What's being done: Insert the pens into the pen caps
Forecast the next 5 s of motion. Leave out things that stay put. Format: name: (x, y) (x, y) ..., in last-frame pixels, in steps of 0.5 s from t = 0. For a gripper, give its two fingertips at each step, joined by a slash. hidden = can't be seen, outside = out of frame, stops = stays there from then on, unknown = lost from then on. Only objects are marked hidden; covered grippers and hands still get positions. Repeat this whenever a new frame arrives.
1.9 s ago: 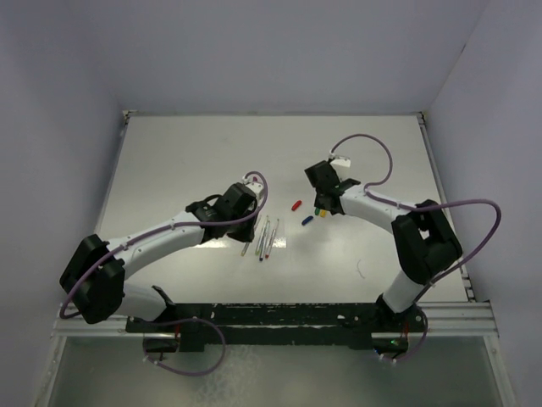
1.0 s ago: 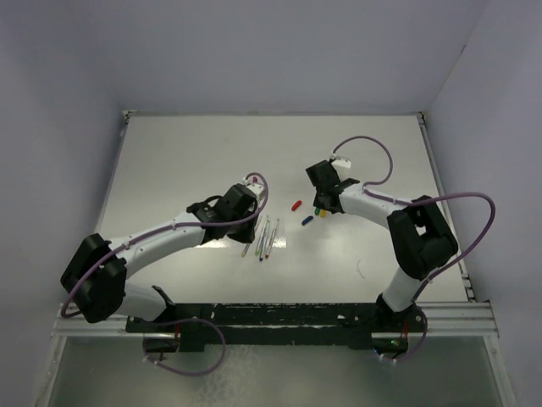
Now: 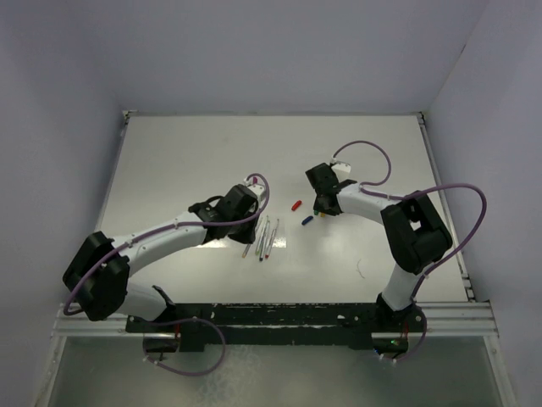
white pen with yellow tip: (252, 237) (252, 238) (253, 239) (276, 232) (299, 227) (315, 230) (314, 225) (313, 223) stops
yellow pen cap: (324, 212) (324, 212) (324, 214) (327, 204) (328, 194) (324, 187) (323, 185) (320, 185) stops
robot's left gripper: (253, 238)/(253, 238) (254, 239)/(254, 239) (255, 240)/(255, 240) (272, 229)/(272, 229) (303, 227)/(303, 227) (314, 231)/(314, 231) (315, 224)/(315, 224) (315, 222)/(315, 222) stops
robot's right gripper: (323, 207)/(329, 208) (325, 208)/(328, 208) (326, 209)/(328, 210) (332, 189)/(334, 190) (329, 187)/(331, 187) (325, 181)/(327, 180) (322, 180)/(324, 179) (321, 179)/(323, 178) (319, 179)/(321, 179) stops

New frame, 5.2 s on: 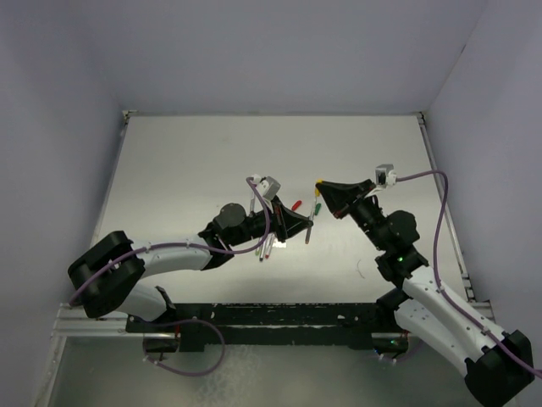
white pen with yellow tip: (312, 220) (312, 220) (310, 218) (308, 217) (304, 216) (301, 215) (270, 198) (247, 189) (241, 194) stops
yellow pen cap: (318, 187) (316, 191) (313, 196) (311, 197) (308, 197) (305, 194) (271, 177) (247, 169) (243, 176) (244, 180) (245, 181)
robot's left gripper: (312, 221)/(312, 221) (312, 221)/(312, 221) (311, 217)/(311, 217) (310, 217)/(310, 217) (304, 213)/(304, 213) (301, 212)/(301, 212) (267, 201)/(267, 201) (242, 181)/(242, 181) (241, 193)/(242, 193) (241, 196)/(244, 196) (240, 195)/(247, 195)
robot's right gripper: (318, 182)/(320, 182) (317, 185)/(318, 185) (314, 191)/(315, 191) (310, 194)/(312, 194) (306, 194)/(307, 194) (304, 192)/(305, 192) (309, 186)/(322, 184) (312, 201)/(341, 205) (318, 208)/(348, 214) stops

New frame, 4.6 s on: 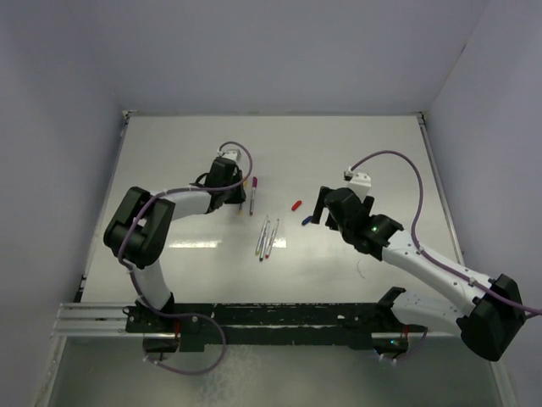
white pen with blue tip: (265, 241) (265, 241) (265, 241) (265, 241) (265, 241) (265, 241) (265, 241) (265, 241) (270, 242) (276, 243) (277, 243)
robot's left gripper: (241, 196)/(245, 196) (238, 192)/(246, 192) (227, 180)/(236, 180) (244, 211)/(253, 213) (254, 233)/(261, 236) (256, 233)/(263, 236) (257, 231)/(265, 235) (253, 236)/(260, 240) (261, 235)/(268, 238) stops

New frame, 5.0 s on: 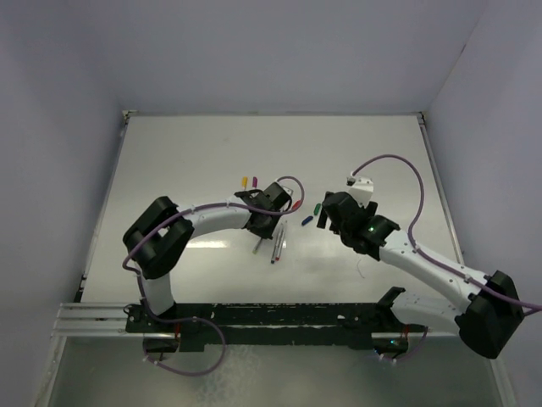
white pen with green tip: (264, 236) (255, 238) (250, 241) (250, 240) (250, 240) (251, 239) (259, 234) (282, 228) (306, 228) (311, 226) (309, 221)
green pen cap: (318, 209) hidden hidden (317, 209) (316, 209) (315, 210) (317, 211) hidden (326, 190) (318, 187) (316, 188)
robot's left gripper: (265, 237)/(265, 237) (257, 238)/(257, 238) (251, 239)/(251, 239) (251, 238)/(251, 238) (251, 238)/(251, 238) (252, 237)/(252, 237) (258, 231)/(258, 231) (283, 225)/(283, 225) (310, 232)/(310, 232) (311, 227)/(311, 227) (310, 220)/(310, 220)
robot's right gripper: (325, 216)/(354, 222) (324, 211)/(338, 213) (319, 207)/(331, 208) (311, 202)/(323, 203) (313, 205)/(320, 206) (315, 206)/(315, 207) (321, 198)/(322, 198) (334, 186)/(334, 186) (326, 185)/(326, 185) (320, 182)/(320, 182) (317, 185)/(317, 185)

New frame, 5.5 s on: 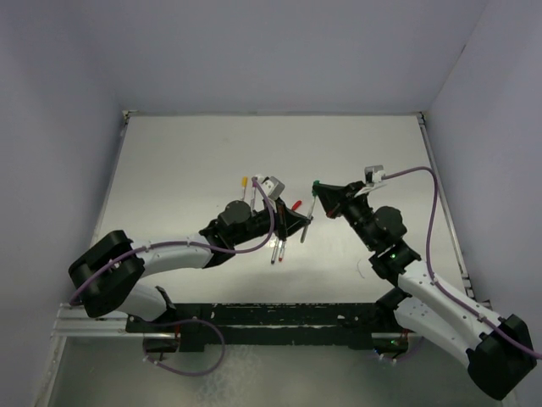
white pen with green tip: (308, 220) (308, 221) (307, 222) (307, 221) (306, 220) (305, 217) (304, 214) (299, 214) (292, 214) (280, 182) (267, 176)
green pen cap: (315, 188) (315, 188) (315, 188) (314, 189) (313, 191) (310, 193) (308, 194) (303, 194) (295, 195) (276, 165) (260, 160)
robot's left gripper: (309, 220)/(309, 220) (308, 223)/(308, 223) (307, 223)/(307, 223) (307, 221)/(307, 221) (307, 221)/(307, 221) (306, 215)/(307, 215) (305, 211)/(305, 211) (298, 210)/(298, 210) (293, 209)/(293, 209) (283, 189)/(283, 189) (267, 176)/(267, 176)
robot's right gripper: (316, 184)/(316, 184) (317, 184)/(317, 184) (316, 184)/(316, 184) (314, 185)/(314, 185) (314, 187)/(314, 187) (310, 191)/(310, 191) (308, 193)/(308, 193) (302, 195)/(302, 195) (293, 196)/(293, 196) (283, 217)/(283, 217) (286, 213)/(286, 213)

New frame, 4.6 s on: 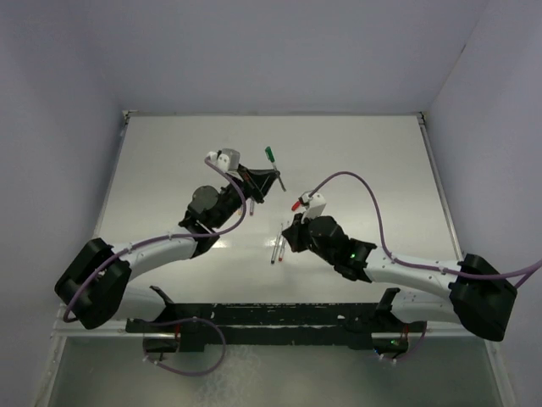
white pen with green tip: (276, 170) (257, 175) (228, 175) (229, 191) (232, 196) stops
green pen cap: (269, 154) (251, 159) (224, 160) (229, 173) (233, 179) stops
robot's left gripper: (278, 171)/(278, 171) (255, 175)/(255, 175) (230, 176)/(230, 176) (231, 187)/(231, 187) (233, 194)/(233, 194) (232, 195)/(234, 195) (228, 185)/(236, 185) (236, 193)/(247, 194) (264, 228)/(275, 233) (269, 233)/(280, 238) (268, 235)/(279, 241)
robot's right gripper: (283, 231)/(283, 231) (292, 207)/(294, 207) (309, 209)/(341, 209) (327, 203)/(357, 209) (324, 205)/(353, 211) (321, 207)/(351, 213) (321, 207)/(351, 213) (330, 206)/(360, 213) (341, 212)/(368, 220) stops

